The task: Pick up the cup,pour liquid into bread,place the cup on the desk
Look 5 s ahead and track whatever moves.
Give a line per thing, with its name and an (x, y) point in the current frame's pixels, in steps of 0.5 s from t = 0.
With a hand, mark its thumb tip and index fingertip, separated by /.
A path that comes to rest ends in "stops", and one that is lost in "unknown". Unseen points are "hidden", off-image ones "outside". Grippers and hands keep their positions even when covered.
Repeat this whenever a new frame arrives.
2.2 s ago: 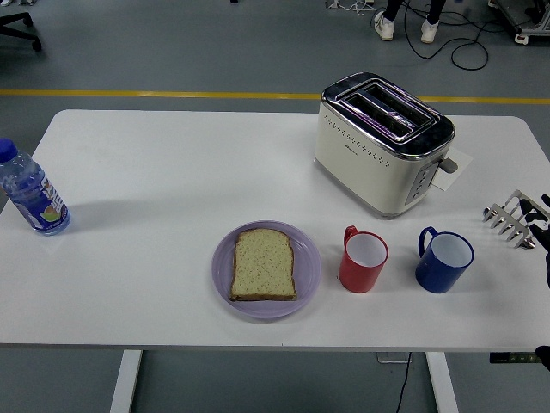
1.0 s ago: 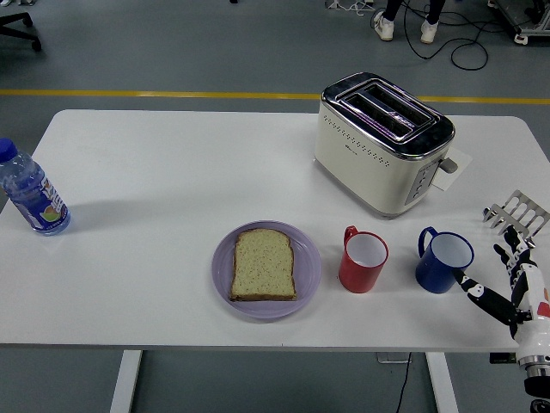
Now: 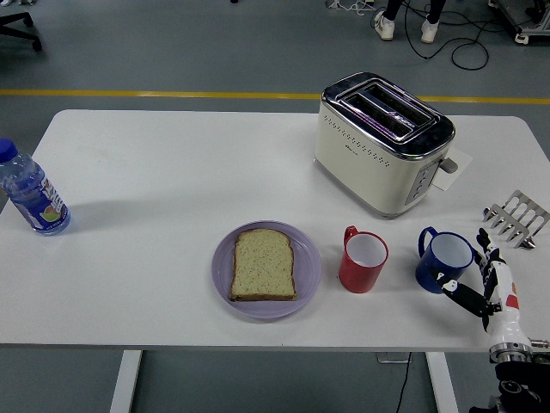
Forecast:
blue mug: (444, 261) (444, 261) (444, 261) (445, 261) (445, 261) (447, 259) (448, 258) (451, 256) (461, 243) (470, 226) (469, 203)
right robot hand: (431, 269)/(481, 230) (423, 267)/(473, 230) (419, 265)/(469, 229) (418, 262)/(469, 228) (418, 261)/(469, 227) (420, 258)/(464, 229) (424, 254)/(463, 232) (429, 250)/(468, 233) (438, 238)/(479, 220) (446, 222)/(490, 203) (442, 200)/(489, 176)

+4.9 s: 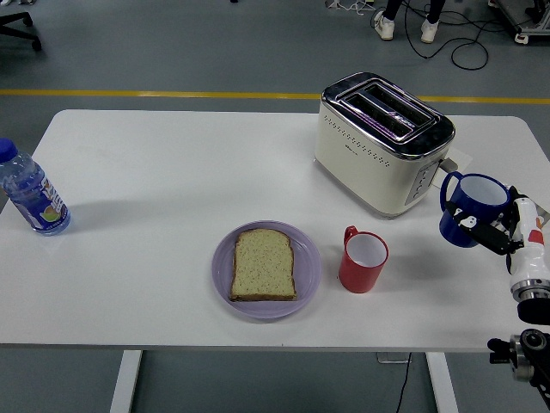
blue mug: (473, 208) (447, 186) (405, 177) (364, 170) (342, 167) (331, 168) (322, 171) (314, 173) (312, 173) (311, 169) (310, 159)
right robot hand: (447, 204)/(493, 182) (420, 186)/(466, 156) (378, 180)/(419, 143) (339, 181)/(373, 135) (321, 187)/(342, 134) (315, 192)/(323, 137) (312, 198)/(308, 142) (307, 198)/(293, 145) (307, 198)/(287, 150) (304, 194)/(290, 143) (298, 187)/(295, 129)

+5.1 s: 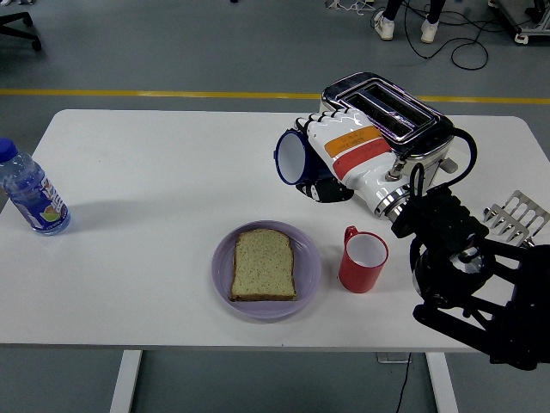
blue mug: (309, 157) (351, 134) (394, 114) (456, 112) (497, 143) (498, 187) (479, 222) (459, 238) (453, 245) (452, 246) (452, 250)
right robot hand: (297, 185)/(297, 126) (322, 155)/(354, 97) (365, 120)/(418, 73) (431, 113)/(487, 78) (475, 143)/(528, 119) (475, 185)/(526, 166) (455, 220)/(502, 199) (436, 237)/(478, 214) (430, 243)/(470, 221) (429, 244)/(468, 222) (430, 249)/(468, 225)

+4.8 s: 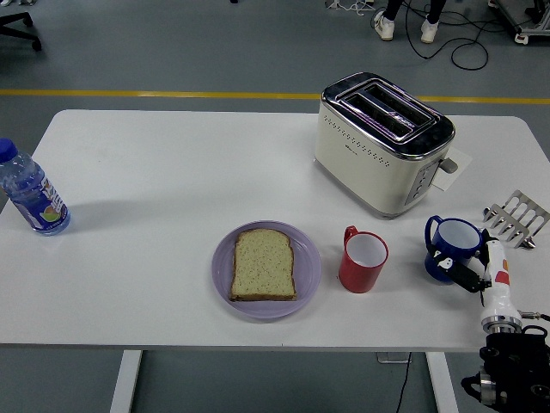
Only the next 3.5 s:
right robot hand: (430, 247)/(467, 224) (431, 251)/(468, 226) (432, 254)/(466, 227) (430, 254)/(469, 219) (432, 251)/(476, 208) (425, 225)/(474, 169) (454, 182)/(484, 147) (489, 157)/(520, 129)

